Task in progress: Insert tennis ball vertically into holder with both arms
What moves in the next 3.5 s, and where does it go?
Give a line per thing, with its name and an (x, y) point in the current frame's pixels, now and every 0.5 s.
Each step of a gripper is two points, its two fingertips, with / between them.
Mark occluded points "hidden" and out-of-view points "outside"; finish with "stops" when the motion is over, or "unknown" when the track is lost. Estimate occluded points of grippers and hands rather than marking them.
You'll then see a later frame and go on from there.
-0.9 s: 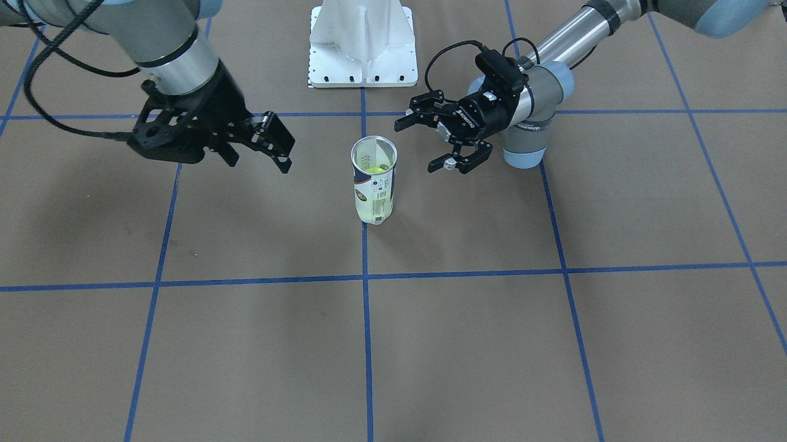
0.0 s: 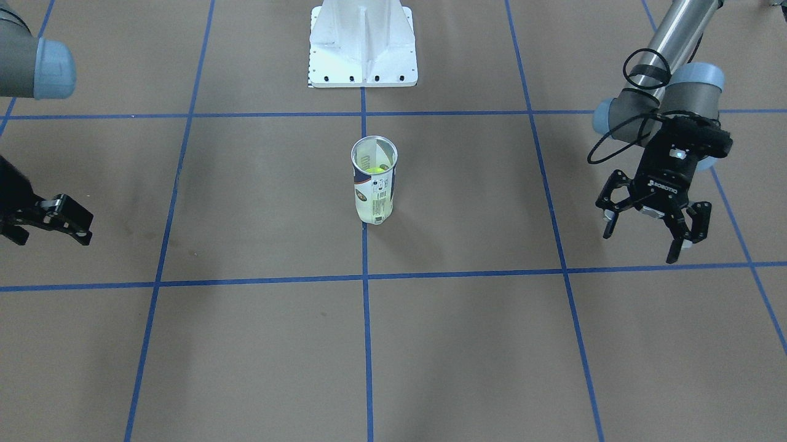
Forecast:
robot's left gripper: (665, 261)/(606, 238) (742, 298)/(679, 288) (776, 291)/(720, 281) (785, 263)/(738, 258) outside/(760, 225) outside/(778, 200) outside/(783, 199) outside/(783, 198)
robot's right gripper: (89, 240)/(31, 240) (26, 257)/outside (0, 263)/outside outside outside outside outside outside

